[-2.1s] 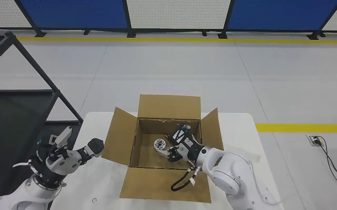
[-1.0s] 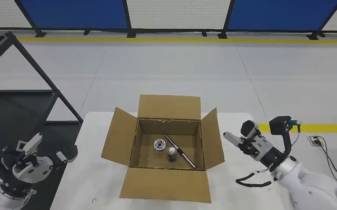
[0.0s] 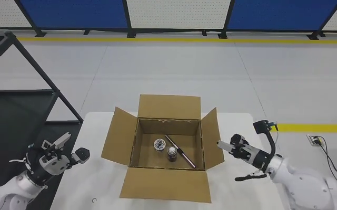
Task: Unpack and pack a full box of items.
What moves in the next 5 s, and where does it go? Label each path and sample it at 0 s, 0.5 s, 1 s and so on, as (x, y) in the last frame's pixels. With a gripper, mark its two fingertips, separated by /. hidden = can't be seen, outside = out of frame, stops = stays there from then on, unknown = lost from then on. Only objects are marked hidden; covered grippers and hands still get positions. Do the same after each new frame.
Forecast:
robot's left gripper: (89, 152)/(68, 133) (102, 145)/(83, 124) (112, 142)/(96, 121) (122, 140)/(110, 118) (131, 142)/(122, 120) (138, 142)/(132, 120) (145, 144)/(143, 122) (148, 147)/(149, 124) (147, 141)/(143, 119) (121, 138)/(102, 118) (113, 141)/(94, 121)
robot's right gripper: (217, 143)/(233, 138) (194, 154)/(208, 141) (196, 142)/(206, 131) (221, 141)/(226, 139) (205, 140)/(213, 140) (180, 145)/(191, 146) (167, 148)/(182, 147) (166, 150)/(182, 149) (170, 153)/(183, 149) (206, 174)/(212, 162) (211, 175)/(218, 164)

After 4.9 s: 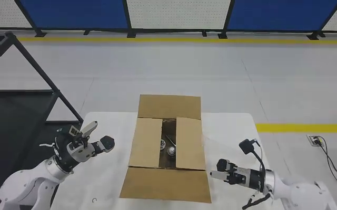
cardboard box: (166, 149) (166, 149) (166, 149) (166, 149) (166, 149) (166, 149) (166, 149) (166, 149) (166, 149) (168, 149) (173, 152)
robot's left gripper: (113, 141)/(94, 121) (116, 125)/(101, 104) (121, 112)/(112, 91) (121, 112)/(112, 91) (124, 111)/(122, 93) (130, 109)/(134, 95) (130, 109)/(134, 95) (130, 109)/(134, 95) (131, 112)/(139, 99) (137, 115)/(146, 102) (141, 118)/(150, 106)
robot's right gripper: (211, 175)/(218, 164) (215, 191)/(221, 180) outside/(227, 196) outside/(227, 196) outside/(225, 202) outside outside outside outside/(209, 208) outside/(212, 208) outside

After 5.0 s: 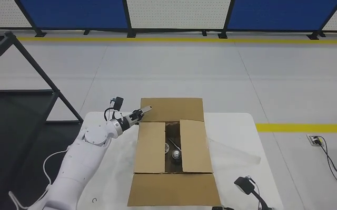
cardboard box: (173, 152) (173, 151) (173, 147) (173, 143) (173, 146) (173, 151) stops
robot's left gripper: (142, 118)/(150, 106) (133, 110)/(139, 96) (141, 110)/(147, 97) (140, 105)/(145, 98) (140, 104)/(142, 102) (140, 111)/(141, 110) (144, 119)/(144, 117) (146, 135)/(147, 125) (147, 139)/(149, 126) (147, 143)/(149, 131) (147, 146)/(152, 135)
robot's right gripper: outside outside/(207, 209) outside/(202, 199) (208, 199)/(200, 186) (199, 184)/(193, 171) (186, 160)/(190, 154) (183, 158)/(191, 154) (182, 160)/(190, 156) (174, 165)/(185, 161) (179, 164)/(187, 158) (194, 153)/(197, 150)

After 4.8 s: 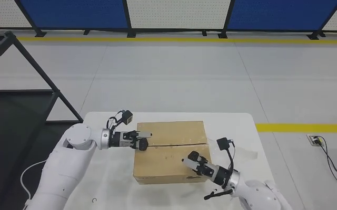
clear tape strip: (233, 150) (233, 150) (233, 150) (233, 150) (233, 150) (233, 150) (234, 147) (235, 143) (237, 140) (238, 138) (238, 136)
robot's right gripper: (183, 161)/(189, 156) (227, 146)/(222, 148) (238, 150)/(232, 157) (241, 151)/(235, 164) (239, 149)/(230, 161) (238, 143)/(230, 154) (249, 136)/(237, 147) (259, 129)/(247, 140) (264, 123)/(254, 134) (265, 127)/(257, 135) (253, 128)/(250, 134)

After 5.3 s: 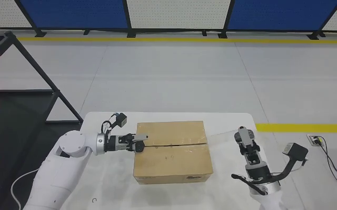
clear tape strip: (239, 135) (241, 129) (240, 119) (239, 127) (237, 130) (236, 128) (235, 129) (230, 130) (218, 130) (205, 132) (191, 136)
robot's left gripper: (142, 146)/(147, 136) (142, 146)/(145, 136) (140, 146)/(142, 136) (140, 147)/(142, 137) (141, 147)/(143, 138) (140, 148)/(143, 139) (140, 148)/(143, 139) (140, 147)/(143, 137) (140, 145)/(143, 134) stops
robot's right gripper: (242, 128)/(242, 131) (221, 120)/(231, 121) (227, 102)/(238, 111) (234, 107)/(246, 121) (240, 113)/(241, 124) (244, 111)/(237, 121) (242, 114)/(239, 122) (229, 121)/(230, 122) (200, 130)/(213, 122) (168, 138)/(193, 125) (151, 143)/(181, 130)

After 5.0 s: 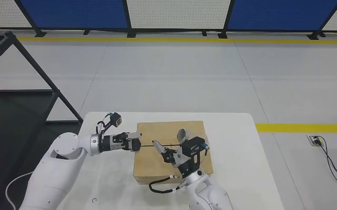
clear tape strip: (191, 136) (187, 139) (182, 141) (177, 143) (174, 146) (171, 146) stops
robot's left gripper: (139, 144)/(140, 134) (139, 145)/(140, 134) (137, 144)/(138, 133) (136, 141)/(137, 129) (134, 139)/(135, 127) (129, 137)/(126, 125) (125, 144)/(118, 132) (119, 153)/(119, 138) (124, 157)/(131, 144) (131, 153)/(136, 147) (135, 149)/(135, 149)
robot's right gripper: (151, 143)/(181, 130) (150, 143)/(180, 131) (141, 150)/(172, 134) (135, 154)/(167, 137) (133, 150)/(166, 135) (130, 149)/(163, 133) (131, 148)/(166, 130) (142, 147)/(178, 131) (154, 145)/(188, 134) (157, 144)/(190, 134) (158, 143)/(190, 133)

